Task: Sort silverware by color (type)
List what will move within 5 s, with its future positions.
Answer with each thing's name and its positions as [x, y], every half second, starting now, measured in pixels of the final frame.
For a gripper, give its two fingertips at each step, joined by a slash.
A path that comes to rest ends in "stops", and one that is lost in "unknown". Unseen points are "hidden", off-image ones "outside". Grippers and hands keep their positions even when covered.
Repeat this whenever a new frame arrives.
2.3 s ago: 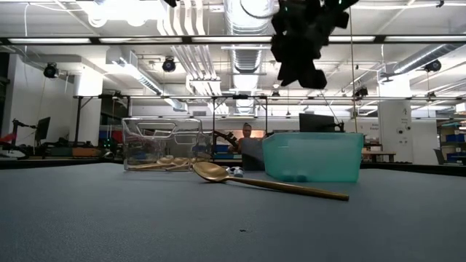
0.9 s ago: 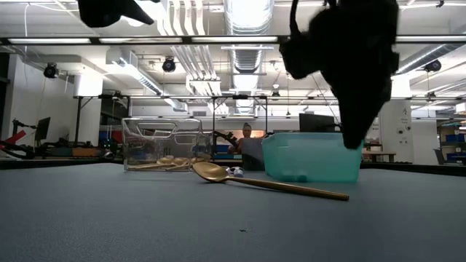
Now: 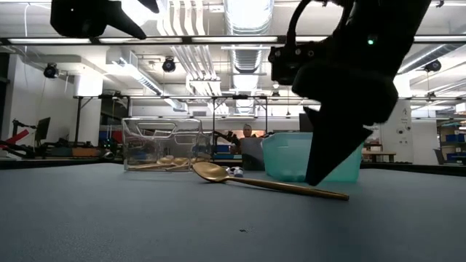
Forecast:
gold spoon: [259, 183] [237, 185] [237, 185] [237, 185] [237, 185] [237, 185] [237, 185] [237, 185] [237, 185] [235, 185] [217, 184]
robot's left gripper: [145, 34]/[157, 13] [150, 37]/[161, 17] [150, 36]/[162, 16] [173, 42]/[189, 19] [203, 74]/[228, 61] [227, 102]/[245, 98] [224, 137]/[251, 134] [217, 149]/[242, 146] [215, 179]/[240, 176] [211, 185]/[226, 184] [212, 188]/[213, 188]
robot's right gripper: [312, 181]/[314, 179] [263, 173]/[266, 174] [273, 113]/[276, 115] [288, 58]/[291, 61] [312, 45]/[312, 48] [320, 38]/[319, 41] stops

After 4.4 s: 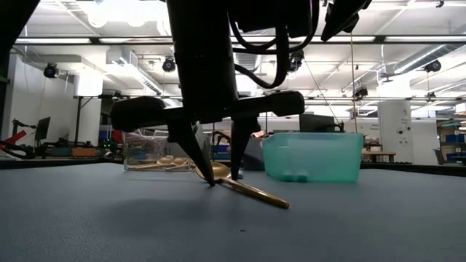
gold spoon: [237, 185] [219, 184] [213, 179] [193, 154] [159, 111] [126, 68] [136, 67] [168, 87] [179, 115] [177, 130] [175, 134]
robot's left gripper: [211, 185]/[228, 183] [212, 188]/[214, 187] [207, 178]/[207, 178] [210, 142]/[210, 142] [201, 74]/[201, 74] [140, 64]/[140, 64] [150, 72]/[150, 72] [178, 88]/[178, 88] [191, 120]/[191, 120] [188, 134]/[188, 134] [184, 135]/[184, 135]
robot's right gripper: [324, 38]/[323, 41] [324, 38]/[323, 41] [324, 37]/[323, 40] [329, 26]/[328, 30] [331, 18]/[330, 22] [319, 6]/[318, 10] [288, 9]/[289, 13] [280, 30]/[281, 34] stops

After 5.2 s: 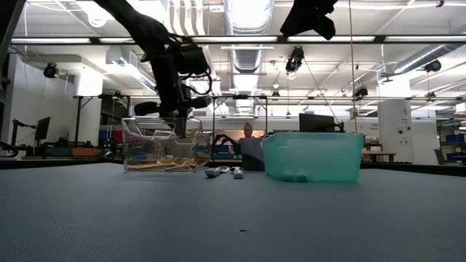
gold spoon: [174, 135] [170, 143] [167, 147] [167, 152] [168, 157] [167, 162] stops
robot's left gripper: [183, 137]/[183, 137] [177, 145]/[177, 145] [174, 150]/[174, 150] [180, 149]/[180, 149] [179, 159]/[180, 159] [178, 159]/[180, 158] [185, 135]/[187, 135] [198, 92]/[200, 91] [206, 53]/[208, 52] [168, 45]/[169, 43] [147, 13]/[147, 13]
robot's right gripper: [281, 33]/[282, 37] [281, 33]/[282, 37] [281, 34]/[283, 38] [281, 36]/[283, 39] [281, 36]/[283, 39] [281, 36]/[283, 39] [281, 36]/[283, 39] [293, 39]/[296, 43] [297, 23]/[299, 28] [264, 21]/[267, 27] [224, 54]/[229, 59]

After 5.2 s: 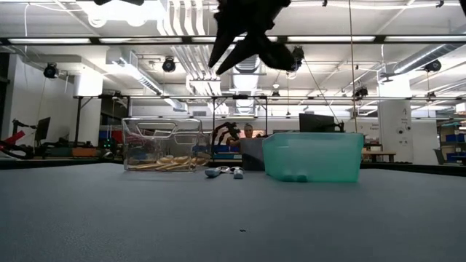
blue-handled silver spoon: [218, 172] [218, 172] [218, 172] [218, 172] [218, 172] [218, 172] [218, 172] [217, 172] [216, 172] [205, 172] [202, 172]
robot's left gripper: [143, 5]/[143, 5] outside outside outside [135, 5]/[134, 5] stops
robot's right gripper: [213, 66]/[219, 71] [190, 97]/[196, 101] [211, 141]/[217, 142] [214, 156]/[219, 156] [202, 155]/[215, 155] [205, 167]/[223, 167] [206, 173]/[224, 173] [208, 176]/[223, 176] [207, 176]/[222, 177] [211, 175]/[213, 175] [212, 165]/[212, 165]

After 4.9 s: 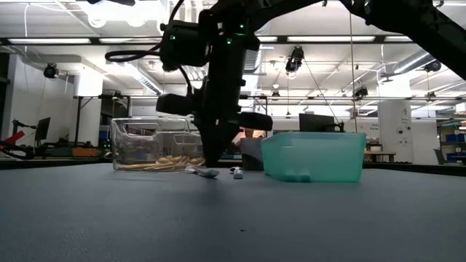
blue-handled silver spoon: [202, 172] [202, 172] [202, 172] [202, 172] [203, 172] [208, 172] [205, 164] [212, 139] [240, 102] [281, 89] [309, 105]
robot's right gripper: [211, 166]/[211, 166] [207, 161]/[208, 161] [201, 158]/[209, 159] [197, 164]/[215, 166] [199, 176]/[214, 177] [204, 177]/[211, 177] [203, 164]/[205, 165] [209, 142]/[211, 143] [232, 105]/[234, 105] [278, 88]/[280, 88] [303, 106]/[306, 107]

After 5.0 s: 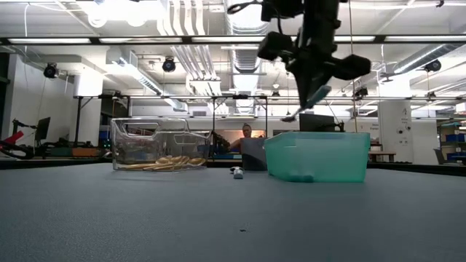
blue-handled silver spoon: [309, 105] [306, 116] [305, 128] [306, 143] [307, 157] [307, 171] [307, 176] stops
robot's left gripper: [139, 2]/[139, 1] outside outside outside outside outside [170, 1]/[170, 1] [176, 2]/[176, 2] [208, 12]/[208, 12] [229, 43]/[229, 43] [238, 74]/[238, 74]
robot's right gripper: [303, 106]/[306, 107] [305, 118]/[308, 118] [300, 132]/[302, 132] [300, 146]/[303, 147] [297, 148]/[304, 149] [291, 143]/[302, 145] [256, 80]/[263, 84] [266, 47]/[270, 51] [289, 14]/[291, 19] [303, 17]/[303, 21] [304, 19]/[305, 23]

